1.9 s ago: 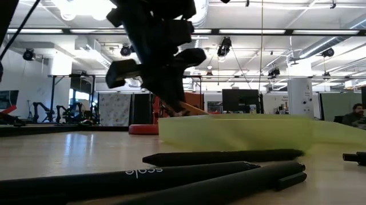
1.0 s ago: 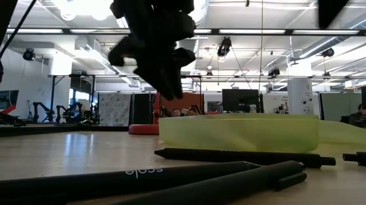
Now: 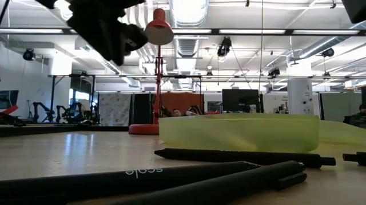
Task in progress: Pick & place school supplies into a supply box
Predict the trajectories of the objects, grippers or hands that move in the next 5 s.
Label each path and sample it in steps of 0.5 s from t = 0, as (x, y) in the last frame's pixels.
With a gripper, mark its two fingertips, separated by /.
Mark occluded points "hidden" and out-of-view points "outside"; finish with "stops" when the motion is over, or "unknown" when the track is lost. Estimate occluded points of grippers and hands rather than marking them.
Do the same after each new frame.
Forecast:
black click pen: (245, 158) (245, 158) (245, 158) (245, 158) (245, 158) (245, 158) (241, 163) (232, 170) stops
black click pen: (357, 158) (357, 158) (357, 158) (355, 157) (288, 126) (234, 101) hidden hidden hidden hidden hidden
black click pen: (214, 188) (214, 188) (214, 188) (214, 188) (214, 188) (214, 188) (218, 190) (224, 191) stops
robot's left gripper: (120, 64)/(112, 61) (88, 75)/(80, 71) (87, 76)/(80, 71) (89, 74)/(82, 69) (99, 71)/(93, 66) (100, 71)/(94, 66) (99, 72)/(94, 67) (98, 74)/(92, 69) stops
robot's right gripper: outside outside outside outside (328, 57)/(329, 59) (218, 107)/(219, 107) (210, 117)/(214, 120) (218, 93)/(223, 99) (198, 117)/(203, 119) (208, 123)/(212, 123) (231, 64)/(232, 68)

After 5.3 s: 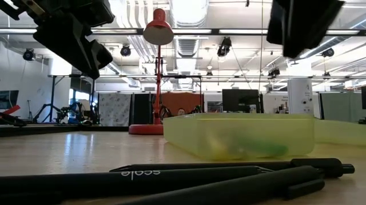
black click pen: (232, 170) (232, 170) (235, 168) (239, 165) (271, 118) (309, 61) hidden hidden hidden hidden hidden
black pen with white logo: (129, 183) (129, 183) (129, 183) (129, 183) (142, 184) (159, 184) stops
black click pen: (224, 191) (224, 191) (223, 191) (220, 191) (254, 195) (297, 199) stops
robot's left gripper: (96, 77)/(90, 73) (96, 77)/(90, 73) (95, 79)/(89, 74) (95, 79)/(89, 74) (95, 79)/(89, 74) (95, 79)/(89, 74) (95, 79)/(89, 74) (94, 79)/(89, 74) (99, 48)/(90, 40) (88, 68)/(72, 58) (96, 139)/(71, 136)
robot's right gripper: (292, 43)/(288, 57) (342, 152)/(321, 149) (325, 169)/(301, 158) (340, 193)/(325, 185) outside (334, 58)/(336, 59) (272, 118)/(274, 118) (252, 124)/(267, 127) (264, 68)/(276, 78) outside outside

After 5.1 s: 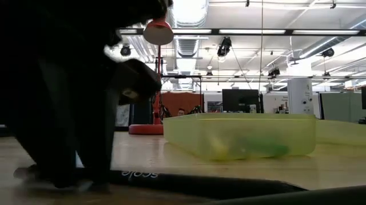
black pen with white logo: (159, 184) (180, 182) (191, 178) (176, 165) (181, 162) (181, 162) (161, 134) (163, 82) (248, 98) (252, 118) hidden
robot's left gripper: (102, 164)/(79, 165) (134, 183)/(119, 191) outside (131, 50)/(131, 49) (150, 95)/(143, 94) (166, 131)/(137, 134) (139, 179)/(136, 180) (173, 49)/(172, 49) (244, 99)/(242, 100) (242, 112)/(240, 113) (243, 113)/(231, 119)

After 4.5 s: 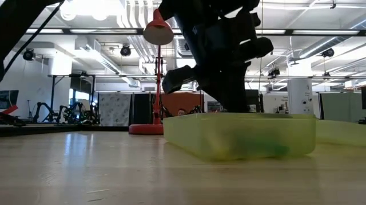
translucent yellow-green supply box: (265, 136) (265, 136) (265, 136) (265, 136) (265, 136) (265, 136) (261, 134) (252, 132) stops
black click pen: hidden hidden hidden hidden hidden hidden (286, 150) (289, 77) (226, 98) hidden hidden
robot's left gripper: (242, 112)/(240, 113) (243, 113)/(231, 119) (218, 33)/(212, 34) (136, 50)/(130, 46) (120, 54)/(113, 49) (119, 55)/(113, 51) (121, 54)/(114, 49) (124, 51)/(117, 45) (123, 51)/(118, 45) (121, 52)/(115, 46) (123, 67)/(123, 62)
robot's right gripper: outside outside outside outside outside outside outside (305, 78)/(309, 79) (218, 102)/(223, 104) (228, 117)/(241, 120) (278, 81)/(290, 82)

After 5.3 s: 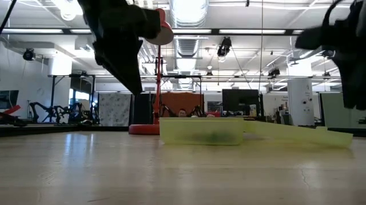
translucent yellow-green supply box: (252, 132) (252, 132) (240, 132) (240, 132) (240, 132) (240, 132) (237, 129) (227, 124) (221, 121) (224, 126) (226, 130)
robot's left gripper: (138, 93)/(139, 92) (138, 116)/(138, 116) (140, 126)/(140, 126) (148, 122)/(148, 122) (182, 94)/(182, 94) (203, 130)/(203, 130) (195, 139)/(195, 139) (192, 140)/(193, 140) (193, 140)/(194, 140) (196, 139)/(196, 139) (200, 127)/(200, 127)
robot's right gripper: (351, 108)/(362, 109) (346, 140)/(351, 141) (317, 126)/(321, 127) (312, 104)/(316, 106) (326, 121)/(330, 122) (347, 141)/(352, 142) (334, 144)/(339, 146) (313, 124)/(318, 125) (293, 83)/(296, 85) (261, 54)/(264, 56) (257, 50)/(260, 51)

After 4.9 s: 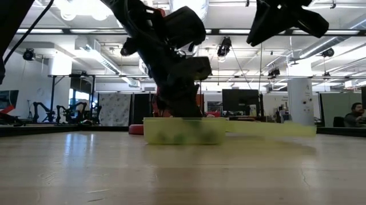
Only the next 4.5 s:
translucent yellow-green supply box: (226, 130) (226, 131) (226, 131) (212, 129) (202, 123) (198, 119) (196, 117) (195, 120) (194, 127) (192, 132)
robot's left gripper: (199, 130)/(199, 130) (196, 131)/(196, 130) (194, 132)/(194, 132) (193, 133)/(193, 133) (189, 135)/(189, 135) (190, 134)/(190, 134) (192, 133)/(192, 133) (193, 109)/(194, 109) (158, 104)/(158, 104) (111, 120)/(111, 119)
robot's right gripper: (247, 43)/(250, 45) (308, 109)/(313, 110) (306, 137)/(311, 139) (276, 128)/(280, 129) (256, 104)/(259, 106) (245, 86)/(248, 88) (231, 64)/(233, 67) (222, 47)/(225, 50) (276, 96)/(279, 97) (289, 121)/(293, 122)

